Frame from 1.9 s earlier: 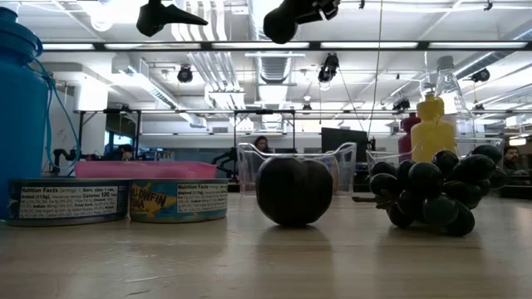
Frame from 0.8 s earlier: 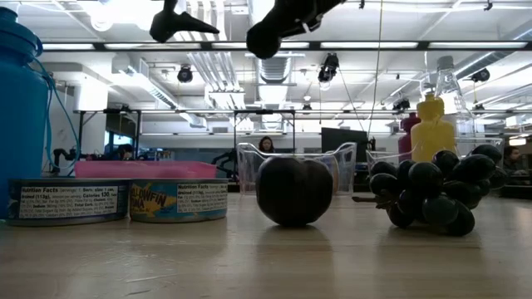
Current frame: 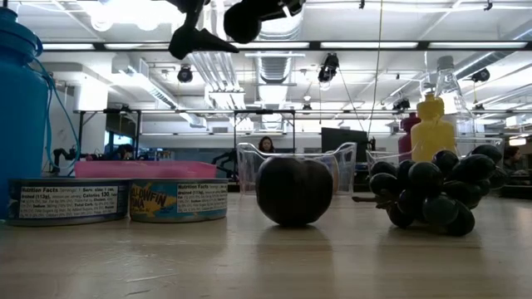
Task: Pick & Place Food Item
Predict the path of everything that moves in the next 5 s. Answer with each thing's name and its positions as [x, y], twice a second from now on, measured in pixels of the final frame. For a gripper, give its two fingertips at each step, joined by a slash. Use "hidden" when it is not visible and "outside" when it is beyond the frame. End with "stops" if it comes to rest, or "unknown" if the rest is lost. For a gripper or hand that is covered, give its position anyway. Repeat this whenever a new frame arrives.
dark plum: [242, 23] [243, 24] [242, 26] [241, 28] [241, 28] [241, 28] [234, 36] [199, 73] [170, 107] [162, 129] [155, 151]
robot's left gripper: [238, 49]/[261, 5] [241, 47]/[260, 9] [244, 41]/[257, 16] [243, 42]/[256, 18] [244, 42]/[256, 17] [243, 42]/[256, 17] [242, 45]/[255, 21] [205, 71]/[220, 54] [160, 116]/[178, 111] [153, 146]/[172, 141] [148, 155]/[168, 150]
robot's right gripper: [234, 18]/[241, 20] [234, 18]/[241, 20] [234, 19]/[241, 21] [234, 18]/[243, 21] [233, 17]/[243, 21] [234, 19]/[248, 21] [238, 22]/[250, 22] outside/[276, 3] outside stops

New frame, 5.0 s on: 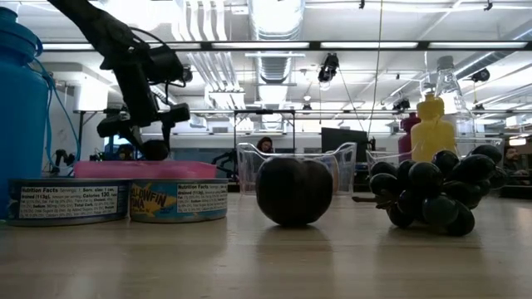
dark plum: [155, 151] [176, 181] stops
robot's left gripper: [148, 155]/[168, 150] [141, 156]/[175, 148] [160, 116]/[186, 104] [174, 74]/[192, 53] [184, 20]/outside [183, 10]/outside [182, 36]/outside [188, 4]/outside outside outside outside
robot's right gripper: outside outside outside outside/[308, 13] [308, 1]/[305, 25] [293, 52]/[293, 68] [284, 71]/[287, 82] [259, 119]/[261, 124] [205, 137]/[207, 140] [189, 160]/[189, 160] [202, 176]/[202, 176]

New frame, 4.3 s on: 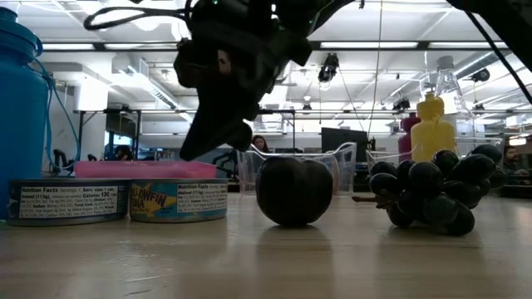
light blue yellowfin tuna can: [178, 200] [181, 200] [218, 197] [248, 194] [252, 194] [252, 194] [250, 194] [249, 194] [249, 194] [253, 194] [257, 194]
robot's right gripper: [184, 150]/[184, 151] [198, 173]/[198, 173] [235, 179]/[235, 179] [262, 179]/[262, 179] [264, 171]/[264, 171] [268, 171]/[268, 171] [271, 176]/[271, 176] [268, 168]/[268, 168] [270, 176]/[270, 176] [270, 176]/[270, 176] [274, 180]/[274, 180]

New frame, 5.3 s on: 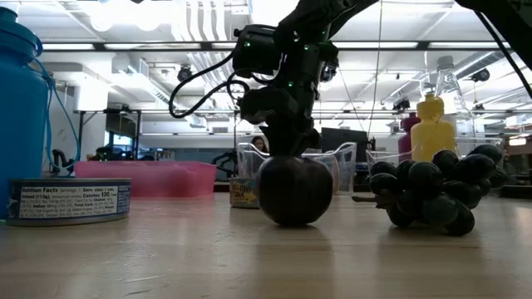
light blue yellowfin tuna can: [259, 194] [262, 187] [268, 180] [277, 173] [279, 172] [279, 172] [280, 172] [280, 172] [281, 172] stops
robot's left gripper: outside outside outside outside outside [196, 13]/outside [195, 97]/[199, 82] [216, 151]/[227, 142] [238, 177]/[254, 169] [254, 164]/[270, 155] [254, 164]/[270, 155]
robot's right gripper: [276, 180]/[276, 180] [283, 182]/[283, 182] [293, 192]/[293, 192] [297, 199]/[297, 199] [307, 206]/[307, 206] [306, 207]/[306, 207] [304, 207]/[304, 207] [303, 207]/[303, 207] [301, 207]/[302, 207] [297, 196]/[297, 196] [296, 179]/[296, 179]

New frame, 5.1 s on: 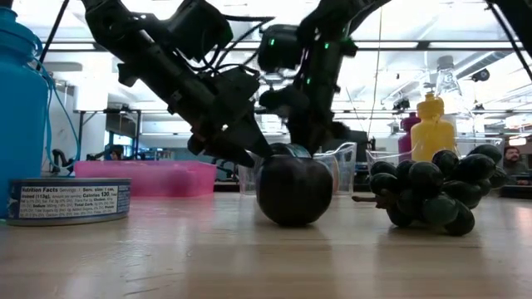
light blue yellowfin tuna can: [285, 173] [285, 173] [285, 173] [285, 173] [285, 173] [285, 173] [285, 173] [285, 173] [285, 173] [286, 167] [289, 156]
robot's left gripper: [254, 164]/[271, 155] [253, 165]/[270, 155] [254, 164]/[269, 157] [254, 164]/[269, 158] [255, 161]/[266, 153] [226, 130]/[234, 118] [210, 87]/[215, 67] [209, 87]/[215, 68] [209, 88]/[214, 70] stops
robot's right gripper: [296, 170]/[296, 170] [306, 100]/[306, 100] [311, 64]/[311, 64] [307, 61]/[314, 69] [300, 73]/[315, 90] [287, 100]/[306, 113] [265, 114]/[286, 129] [267, 121]/[286, 134] [268, 135]/[288, 146] [269, 155]/[289, 163] [277, 172]/[288, 176]

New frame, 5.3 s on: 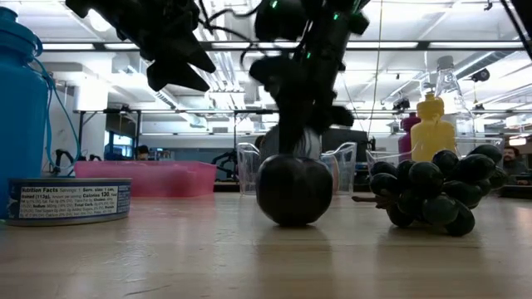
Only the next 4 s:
light blue yellowfin tuna can: [290, 150] [308, 91] [302, 127] [299, 149] [297, 167] hidden hidden hidden hidden
robot's right gripper: [283, 153]/[293, 157] [301, 89]/[311, 94] [296, 125]/[305, 129] [289, 145]/[299, 148] [289, 167]/[300, 167] [289, 173]/[300, 173] [289, 176]/[304, 176] [285, 173]/[305, 173] [282, 161]/[304, 162]

